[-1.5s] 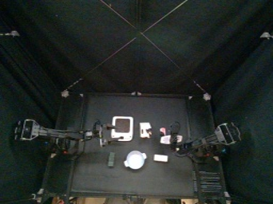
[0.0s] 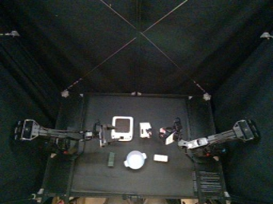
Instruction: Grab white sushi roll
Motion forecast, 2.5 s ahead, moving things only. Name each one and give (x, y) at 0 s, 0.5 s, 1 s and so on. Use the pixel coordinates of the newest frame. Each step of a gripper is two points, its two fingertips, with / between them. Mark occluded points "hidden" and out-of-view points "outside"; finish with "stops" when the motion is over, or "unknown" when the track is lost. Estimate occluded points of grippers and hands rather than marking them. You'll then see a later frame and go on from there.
robot's right gripper: (157, 132)/(163, 128) (157, 146)/(161, 139) (160, 159)/(162, 150) (161, 163)/(162, 153) (159, 164)/(160, 154) (159, 163)/(160, 155)

